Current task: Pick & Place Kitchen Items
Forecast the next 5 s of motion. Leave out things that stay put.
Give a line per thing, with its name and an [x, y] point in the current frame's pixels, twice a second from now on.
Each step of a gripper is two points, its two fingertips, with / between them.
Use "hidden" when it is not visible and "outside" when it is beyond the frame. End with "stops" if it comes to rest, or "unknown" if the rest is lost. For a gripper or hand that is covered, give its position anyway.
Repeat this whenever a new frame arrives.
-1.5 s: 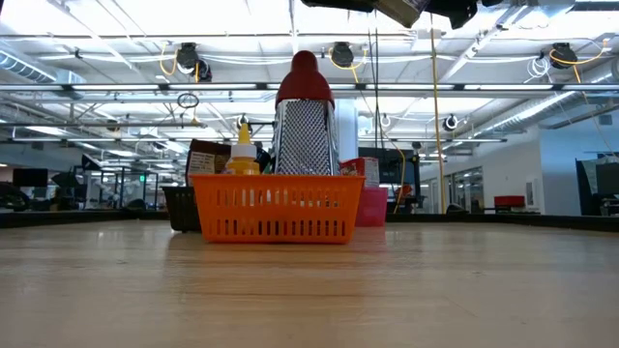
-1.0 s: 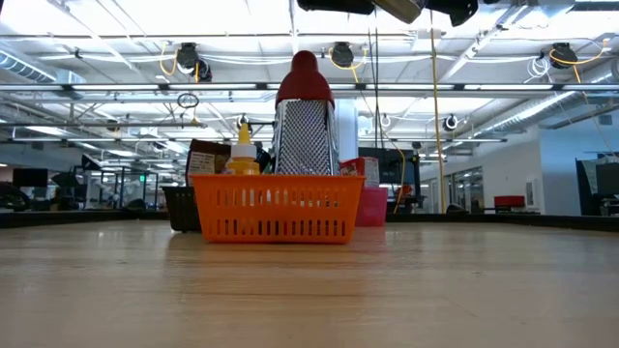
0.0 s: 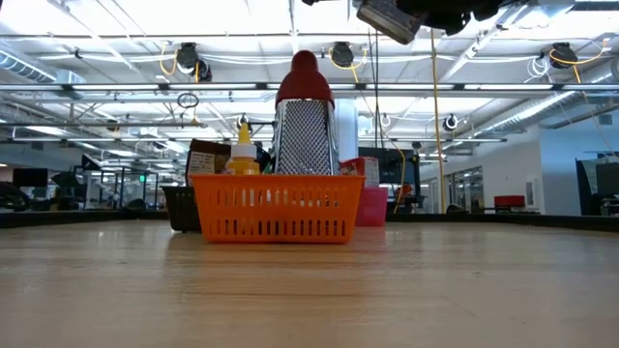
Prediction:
red printed snack box: [396, 11] [394, 11] [392, 11] [392, 12] [386, 19] [370, 30] [317, 43] [266, 54] [224, 72] [218, 118] [221, 150]
robot's left gripper: outside outside outside outside outside [383, 8]/outside [324, 29]/[327, 23] [260, 25]/[260, 19] [230, 61]/[231, 62] [220, 107]/[226, 111] [226, 143]/[232, 145]
robot's right gripper: [399, 12]/[395, 21] [394, 9]/[390, 20] [393, 8]/[389, 19] [393, 10]/[389, 20] [394, 8]/[389, 21] [404, 26]/[396, 41] [417, 51]/[408, 65] [419, 56]/[409, 68] [418, 54]/[409, 68] [415, 48]/[407, 64] [414, 47]/[406, 63]

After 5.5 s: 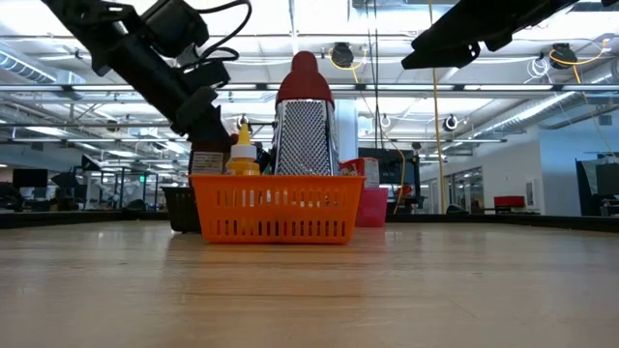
robot's left gripper: [237, 155]/[242, 155] [237, 159]/[241, 158] [235, 160]/[242, 158] [238, 138]/[246, 134] [231, 115]/[238, 106] stops
robot's right gripper: [414, 47]/[406, 63] [414, 47]/[406, 63] [414, 47]/[406, 63] [414, 48]/[406, 63] [434, 40]/[417, 60] [583, 47]/[525, 99] outside outside outside outside outside

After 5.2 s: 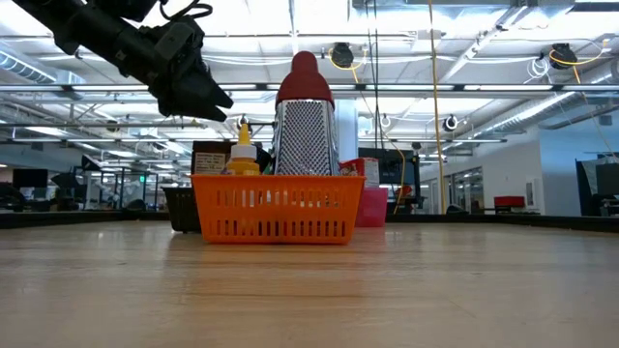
robot's left gripper: [228, 118]/[234, 105] [228, 118]/[234, 106] [228, 118]/[234, 105] [228, 118]/[234, 105] [228, 118]/[234, 106] [228, 118]/[234, 106] [228, 118]/[234, 106] [230, 116]/[232, 100] [179, 57]/[147, 6] [50, 5]/outside outside
robot's right gripper: outside outside [508, 117]/[502, 124] [396, 91]/[394, 97] [337, 118]/[337, 122] [315, 131]/[317, 137] stops

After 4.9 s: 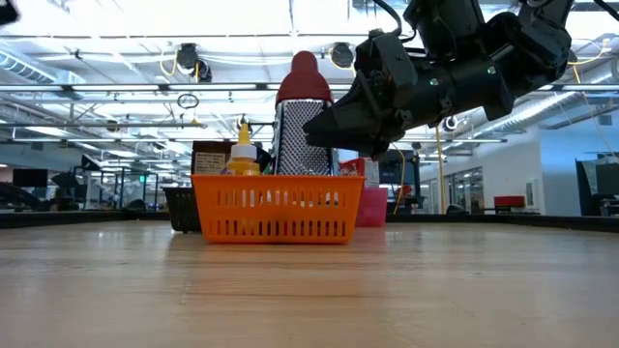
blue cereal box: hidden hidden hidden hidden hidden hidden hidden [35, 66] [133, 98] [192, 102] [229, 140]
robot's left gripper: outside outside outside outside outside outside outside [22, 34]/[21, 32] [138, 81]/[138, 81] [195, 93]/[195, 93] [230, 127]/[230, 127]

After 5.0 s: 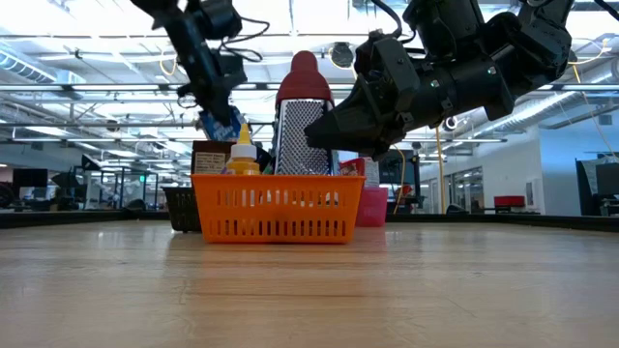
blue cereal box: [229, 140] [252, 154] [262, 162] [263, 171] hidden hidden hidden hidden hidden hidden hidden
robot's left gripper: [230, 127]/[230, 127] [255, 144]/[255, 144] [264, 143]/[265, 143] [263, 158]/[266, 158] [266, 153]/[277, 152] [257, 128]/[267, 126] [222, 85]/[227, 79] [176, 67]/[175, 56] [145, 91]/[143, 75] [166, 98]/[164, 86] [166, 141]/[162, 133]
robot's right gripper: [316, 133]/[318, 140] [317, 135]/[319, 142] [317, 135]/[319, 142] [318, 137]/[319, 144] [318, 138]/[320, 145] [318, 138]/[320, 145] [318, 138]/[320, 145] [318, 139]/[320, 145] [358, 99]/[357, 106] [435, 84]/[434, 91] [451, 91]/[449, 96]

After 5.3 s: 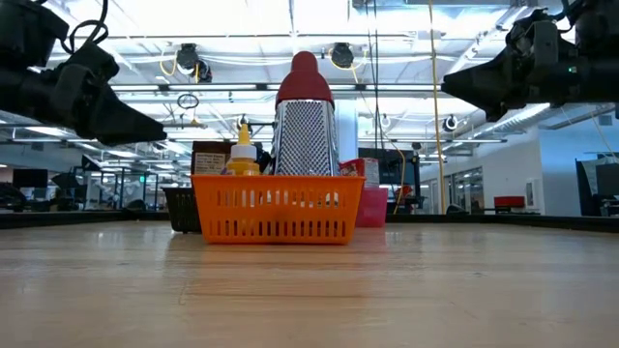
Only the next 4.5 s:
robot's right gripper: [451, 96]/[449, 100] [455, 88]/[452, 93] [488, 19]/[484, 28] [495, 6]/[491, 15] [490, 79]/[481, 85] [491, 94]/[482, 100] stops

